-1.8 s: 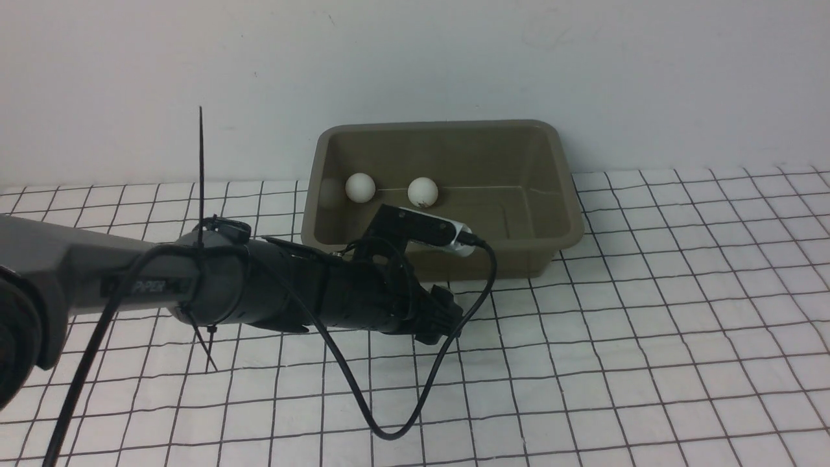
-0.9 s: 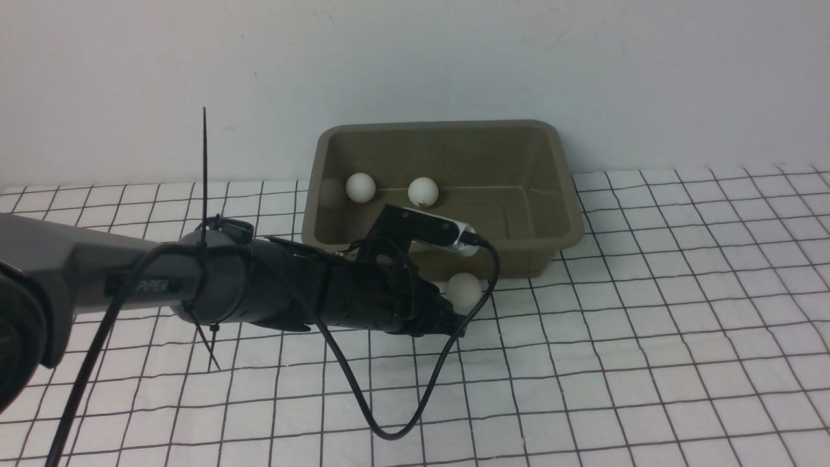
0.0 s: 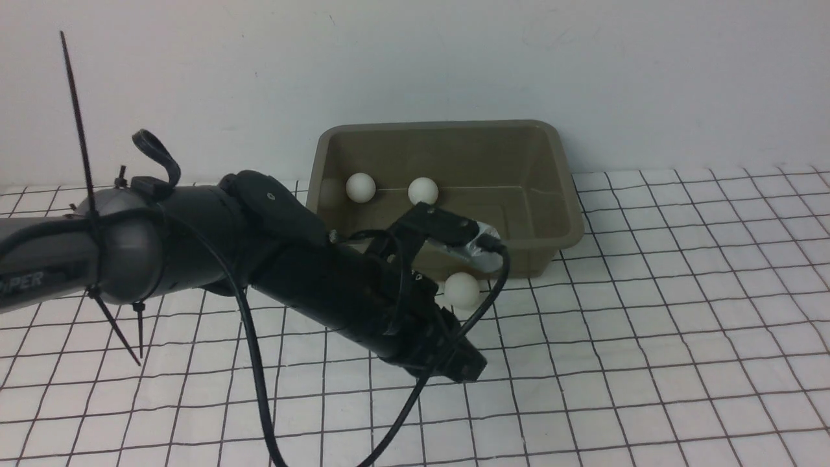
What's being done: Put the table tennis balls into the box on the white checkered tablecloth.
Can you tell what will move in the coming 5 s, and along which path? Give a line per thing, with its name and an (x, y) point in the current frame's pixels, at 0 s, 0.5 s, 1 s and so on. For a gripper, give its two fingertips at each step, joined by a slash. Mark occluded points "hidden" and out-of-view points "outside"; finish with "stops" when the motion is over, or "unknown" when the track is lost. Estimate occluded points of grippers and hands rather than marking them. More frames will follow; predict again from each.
white table tennis ball: (462, 291) (462, 291) (462, 291) (462, 291) (462, 291) hidden hidden hidden hidden (538, 285) (521, 287)
robot's left gripper: (469, 380)/(469, 380) (414, 300)/(422, 303) (426, 309)/(466, 320) (445, 299)/(493, 311) (454, 287)/(501, 297) (451, 289)/(497, 299) (462, 290)/(471, 292) (479, 299)/(489, 300) (467, 298)/(512, 303) (480, 304)/(525, 310) (539, 313)/(585, 323)

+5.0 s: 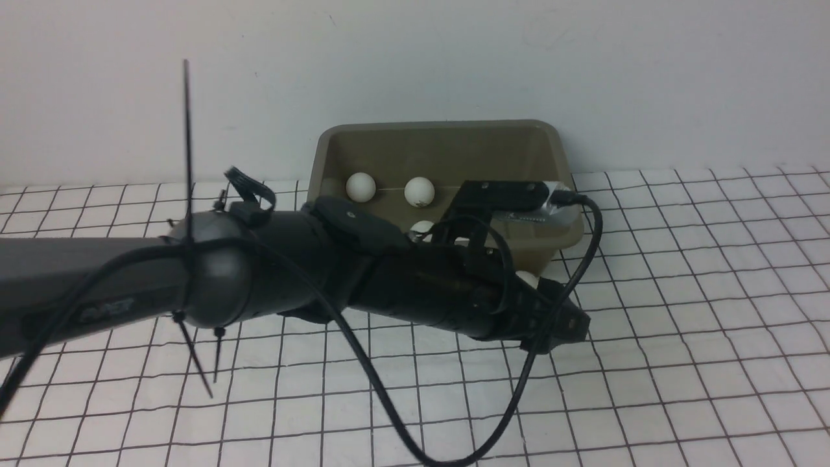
robot's left gripper: (539, 313)/(585, 323) (403, 274)/(452, 298) (213, 183)/(273, 207) (213, 175)/(273, 200) (187, 186)/(248, 213) (182, 190)/(243, 216) (180, 191)/(241, 218) (177, 193)/(238, 220) (170, 192)/(231, 219) stops
robot's right gripper: outside (778, 247)/(828, 214) (654, 237)/(695, 220) (569, 270)/(608, 260) (502, 281)/(545, 270) (493, 298)/(535, 288) (493, 288)/(536, 283) (499, 285)/(529, 283) (499, 289)/(526, 286) (497, 271)/(523, 266) (499, 284)/(525, 277)

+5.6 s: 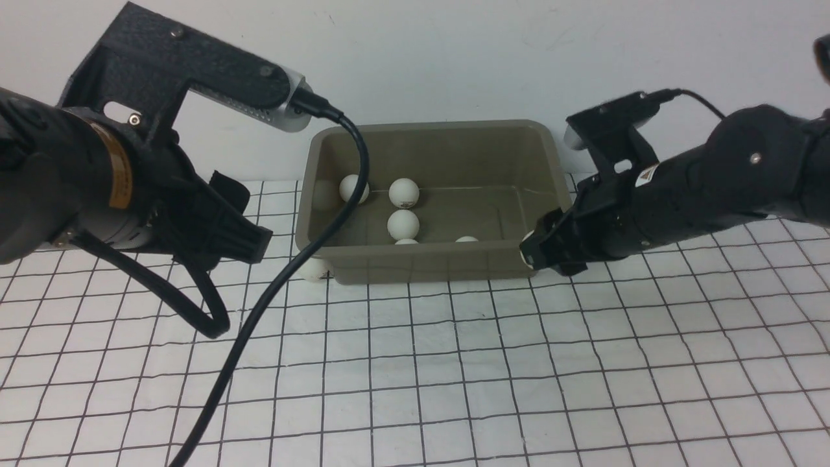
white table tennis ball: (537, 250) (489, 200) (512, 244) (512, 250) hidden hidden hidden hidden hidden hidden hidden
robot's left gripper: (165, 187)/(227, 214) (164, 187)/(227, 214) (111, 187)/(176, 216) (143, 210)/(195, 231) (188, 226)/(229, 238) (336, 228)/(373, 250) (344, 280)/(385, 287) (337, 316)/(379, 321) (178, 259)/(208, 267) (220, 258)/(238, 277) (251, 245)/(275, 273)
robot's right gripper: (530, 253)/(556, 240) (477, 204)/(500, 190) (521, 102)/(566, 73) (617, 9)/outside (620, 17)/outside (618, 16)/outside (618, 15)/outside (616, 7)/outside (610, 1)/outside stops

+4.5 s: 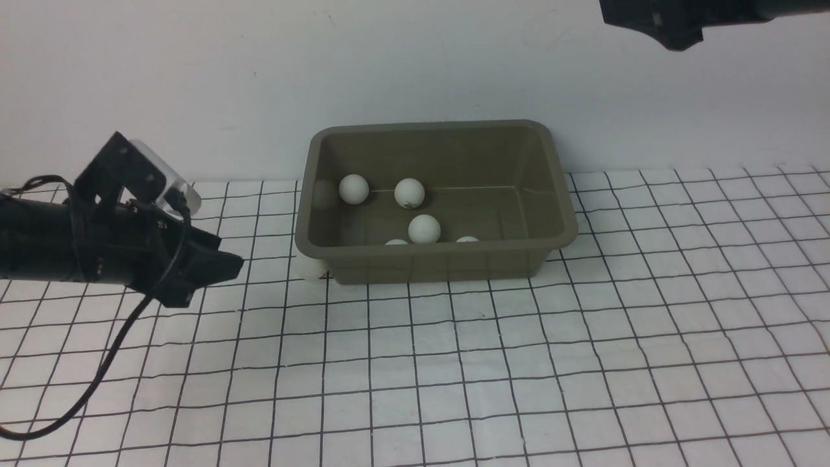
white table tennis ball: (313, 263) (313, 263) (312, 263) (310, 262) (291, 246) (285, 211) (350, 206) (351, 235) (354, 234) stops
robot's left gripper: (220, 256)/(237, 275) (247, 245)/(271, 272) (273, 241)/(296, 268) (296, 252)/(315, 279) (293, 244)/(306, 263) (310, 171)/(324, 190) (326, 153)/(354, 178) (327, 129)/(354, 151) (332, 131)/(359, 152) stops
robot's right gripper: (610, 0)/outside (610, 1)/outside (610, 0)/outside outside outside outside outside outside outside (817, 359)/outside (792, 386)/outside

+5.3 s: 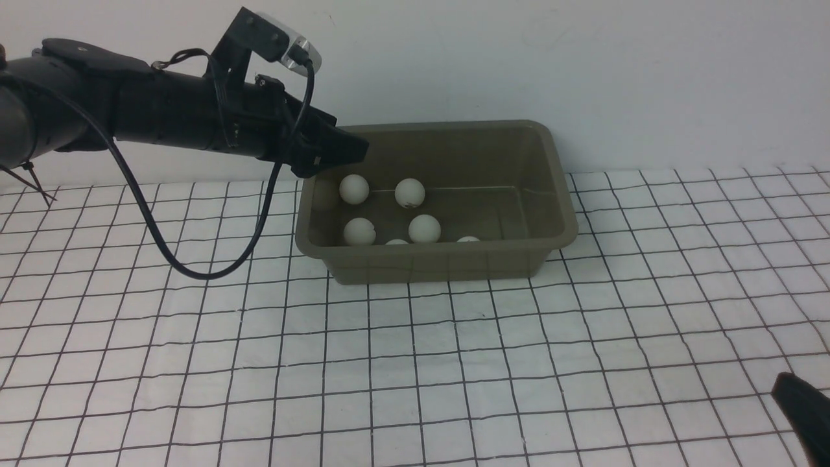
robot's left gripper: (337, 133)/(363, 153) (337, 133)/(363, 153) (339, 134)/(361, 152) (337, 133)/(358, 150) (336, 137)/(357, 155) (339, 130)/(361, 146) (349, 85)/(372, 92) outside outside/(48, 27) outside outside/(32, 439)
robot's right gripper: (789, 389)/outside (808, 411)/outside outside outside outside stops

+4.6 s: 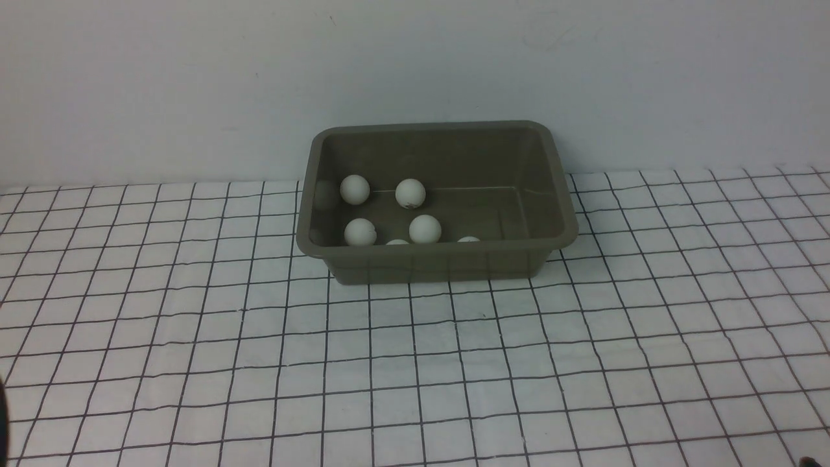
robot's left gripper: outside outside/(38, 451) outside outside outside stops

